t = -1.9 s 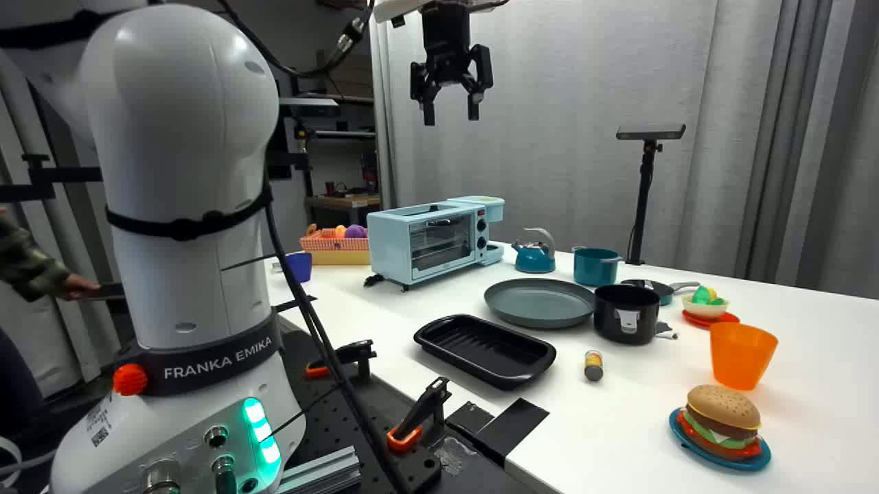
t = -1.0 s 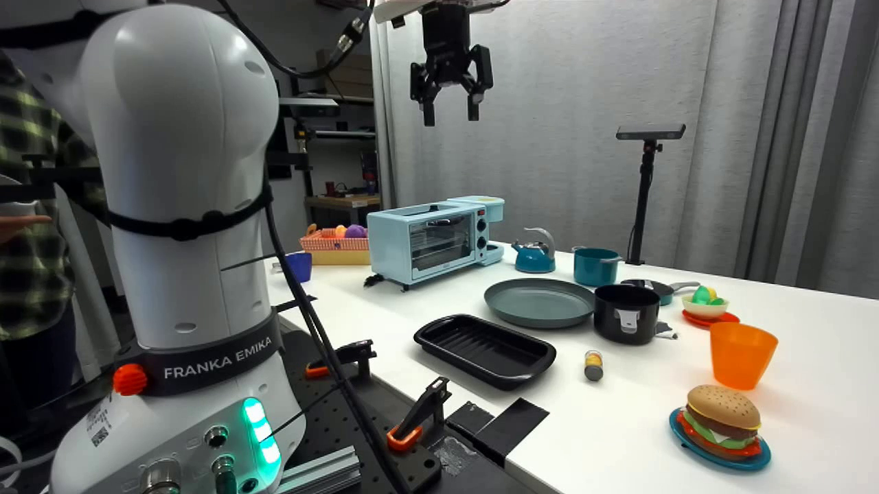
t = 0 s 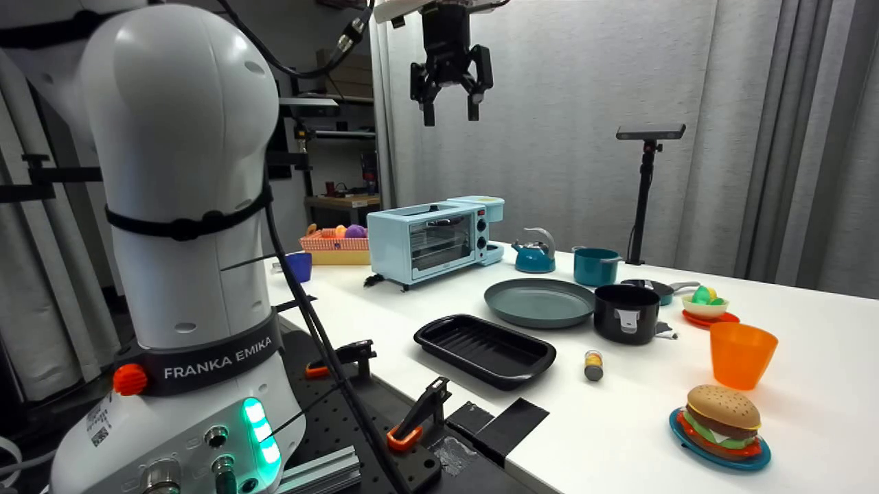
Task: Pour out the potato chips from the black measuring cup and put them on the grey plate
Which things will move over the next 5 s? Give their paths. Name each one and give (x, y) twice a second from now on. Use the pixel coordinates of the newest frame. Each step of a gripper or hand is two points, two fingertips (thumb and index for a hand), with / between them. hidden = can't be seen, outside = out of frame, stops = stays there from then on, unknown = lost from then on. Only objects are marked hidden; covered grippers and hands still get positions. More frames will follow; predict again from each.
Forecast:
gripper: (474, 120)/(434, 126) (474, 120)/(434, 126) (474, 120)/(434, 126) (474, 121)/(434, 127) (475, 140)/(435, 144) (500, 171)/(459, 173) (531, 200)/(488, 202) (559, 225)/(515, 227) (576, 246)/(531, 246) (575, 250)/(530, 249) (584, 265)/(536, 264)

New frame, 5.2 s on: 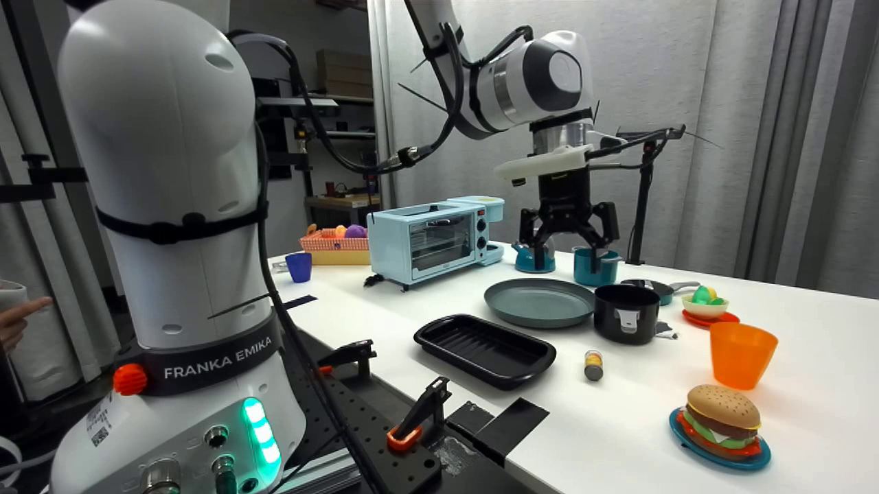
operator's hand: (14, 305)/(52, 301) (49, 305)/(90, 303) (63, 315)/(103, 319) (77, 323)/(118, 326) (85, 328)/(124, 333) (86, 332)/(125, 337) (84, 332)/(121, 336) (72, 337)/(108, 344) (67, 340)/(99, 353) (62, 336)/(94, 348) (28, 307)/(69, 320)
gripper: (594, 271)/(543, 270) (615, 281)/(561, 279) (630, 293)/(576, 291) (641, 308)/(586, 306) (648, 318)/(593, 316) (650, 322)/(596, 320) (651, 321)/(597, 319) (652, 321)/(598, 320) (642, 326)/(608, 325) (634, 328)/(615, 327) (636, 327)/(616, 326)

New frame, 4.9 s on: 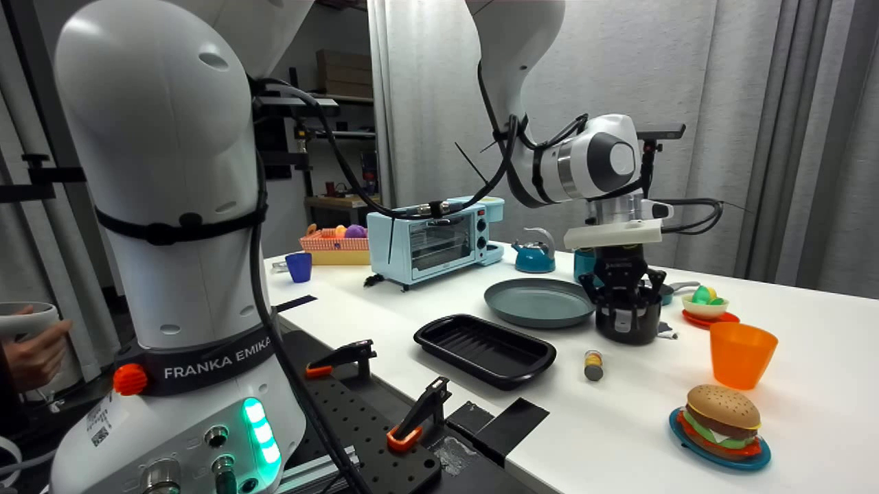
black measuring cup: (628, 314) (649, 305) (639, 287) (620, 269) (599, 261) (604, 260) (614, 265) (610, 256) (615, 239) (603, 224) (606, 206)
operator's hand: (30, 310)/(71, 322) (18, 287)/(57, 301) (14, 276)/(55, 274) (7, 258)/(44, 261) (7, 251)/(44, 255) (11, 271)/(52, 275) (7, 262)/(44, 266) (5, 248)/(37, 255) (4, 240)/(30, 250) (0, 240)/(7, 259) outside
gripper: (635, 328)/(616, 327) (657, 317)/(636, 317) (646, 296)/(626, 296) (630, 275)/(611, 277) (611, 265)/(592, 268) (614, 261)/(597, 266) (620, 266)/(603, 272) (620, 253)/(604, 263) (627, 230)/(614, 243) (612, 209)/(602, 224) (615, 180)/(609, 196)

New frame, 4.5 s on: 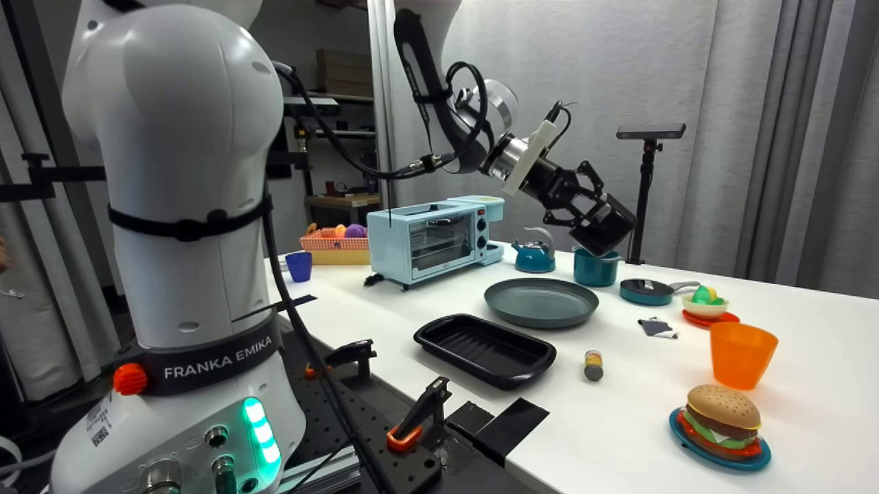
black measuring cup: (603, 225) (606, 207) (609, 189) (612, 171) (615, 156) (615, 141) (612, 133) (610, 130) (613, 129) (616, 135) (608, 159)
yellow potato chip: hidden hidden hidden hidden hidden hidden (565, 185) (518, 292) stops
yellow potato chip: hidden hidden hidden hidden hidden hidden (578, 182) (533, 292) stops
yellow potato chip: hidden hidden hidden hidden hidden hidden (587, 178) (564, 298) stops
operator's hand: (0, 240)/(7, 259) outside outside outside (9, 349)/(31, 364) (11, 366)/(33, 381) (11, 368)/(31, 381) (12, 374)/(26, 387) (4, 350)/(16, 361) outside outside
gripper: (613, 211)/(603, 225) (615, 182)/(608, 198) (617, 156)/(614, 172) (615, 141)/(616, 156) (616, 121)/(618, 136) (610, 106)/(614, 120) (603, 99)/(609, 111) (601, 96)/(608, 108) (604, 93)/(610, 106) (606, 101)/(610, 116) (603, 126)/(603, 145)

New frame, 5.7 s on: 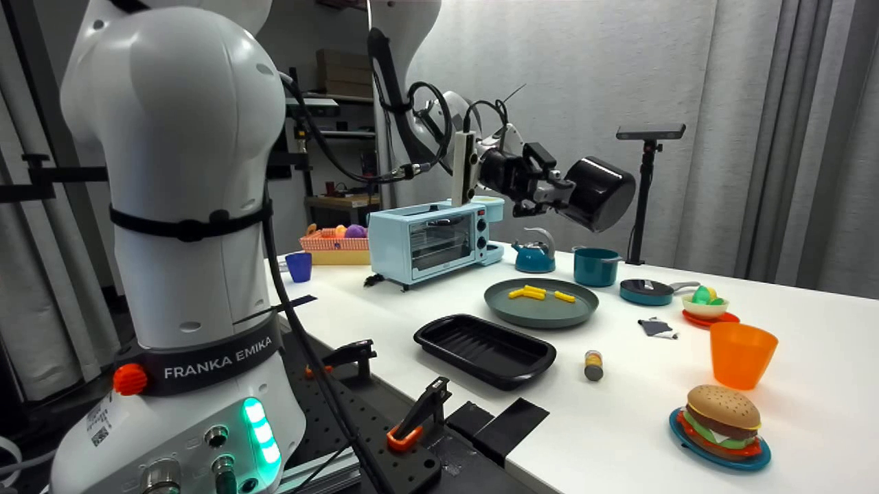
black measuring cup: (596, 193) (700, 227) (716, 258) (695, 267) (675, 277) (656, 286) (656, 297) (654, 305) (654, 304) (658, 305) (663, 308)
operator's hand: outside (0, 292)/(15, 303) (3, 285)/(40, 291) (30, 287)/(67, 296) (57, 289)/(95, 300) (83, 292)/(121, 306) (94, 303)/(129, 316) (105, 315)/(135, 328) (102, 324)/(134, 336) (91, 324)/(130, 332) (79, 319)/(124, 322)
gripper: (570, 186)/(566, 204) (672, 229)/(661, 247) (681, 266)/(667, 276) (653, 277)/(639, 282) (644, 292)/(628, 295) (644, 296)/(627, 298) (649, 306)/(631, 308) (648, 316)/(631, 318) (647, 314)/(631, 316) (649, 314)/(632, 316) (660, 310)/(622, 315)

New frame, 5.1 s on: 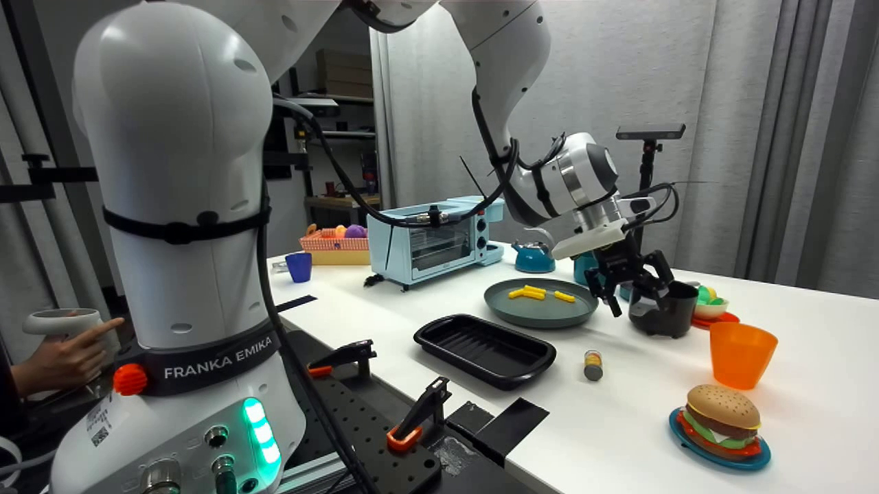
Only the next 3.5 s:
operator's hand: (77, 318)/(124, 321) (48, 299)/(94, 300) (14, 269)/(56, 268) (1, 235)/(23, 237) outside outside outside outside
gripper: (662, 308)/(620, 314) (665, 306)/(620, 314) (673, 289)/(625, 299) (653, 257)/(608, 267) (615, 231)/(574, 241) (574, 213)/(538, 222) (552, 213)/(519, 222) (548, 213)/(515, 222)

